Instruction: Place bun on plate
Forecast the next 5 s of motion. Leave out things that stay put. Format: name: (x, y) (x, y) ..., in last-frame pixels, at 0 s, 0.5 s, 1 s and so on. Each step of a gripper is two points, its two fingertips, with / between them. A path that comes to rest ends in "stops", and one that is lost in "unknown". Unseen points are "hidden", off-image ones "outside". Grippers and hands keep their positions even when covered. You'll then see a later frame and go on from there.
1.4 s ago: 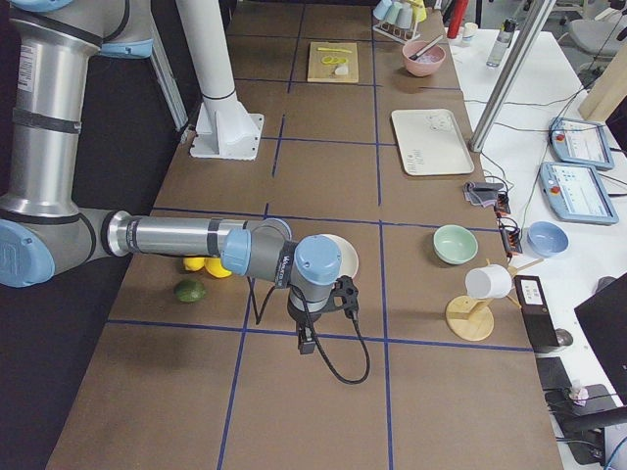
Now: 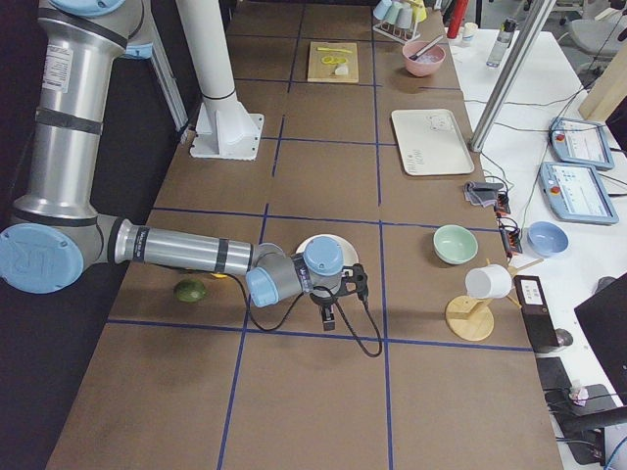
cream round plate: (327, 260) (327, 260) (327, 260) (326, 259) (327, 241) (334, 198) (341, 155) (340, 145) (338, 138) stops
robot's right gripper: (323, 294)/(327, 325) (320, 279)/(323, 307) (319, 280)/(320, 303) (321, 283)/(321, 297) (323, 279)/(323, 281) (332, 231)/(333, 232) (341, 176)/(341, 177) (338, 151)/(337, 152) (332, 150)/(332, 152) (339, 145)/(337, 159) (352, 170)/(357, 189)

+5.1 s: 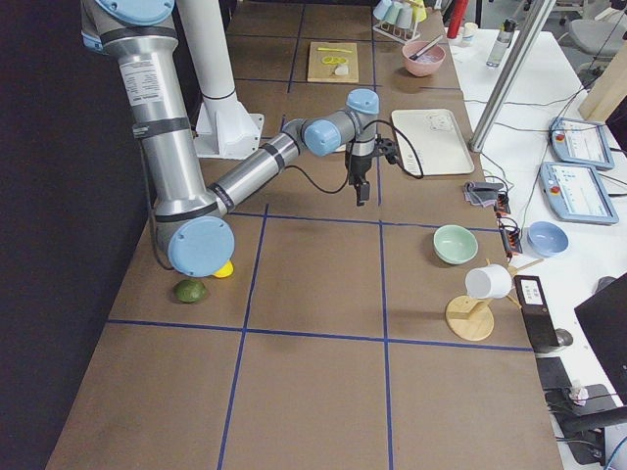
small white bun: (341, 70) (341, 70) (341, 70) (341, 70) (341, 70) (341, 70) (341, 70) (341, 75) (342, 85) (342, 96) (338, 120)
robot's left gripper: outside/(334, 4) outside/(340, 3) outside/(355, 1) (360, 14)/(354, 21) (353, 36)/(352, 44) (343, 58)/(342, 69) (339, 69)/(337, 79) (339, 74)/(338, 78) (343, 78)/(343, 79) (338, 103)/(339, 104) (335, 131)/(336, 134)
robot's right gripper: (352, 189)/(360, 208) (327, 255)/(342, 280) (295, 296)/(305, 328) (297, 298)/(300, 331) stops

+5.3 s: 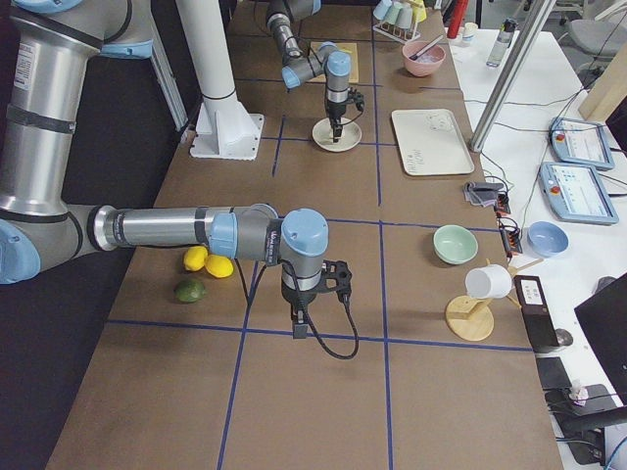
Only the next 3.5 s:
robot's left gripper: (333, 137)/(335, 143) (334, 132)/(338, 145) (340, 114)/(341, 126) (349, 72)/(344, 82) (353, 21)/(348, 28) outside/(339, 4) stops

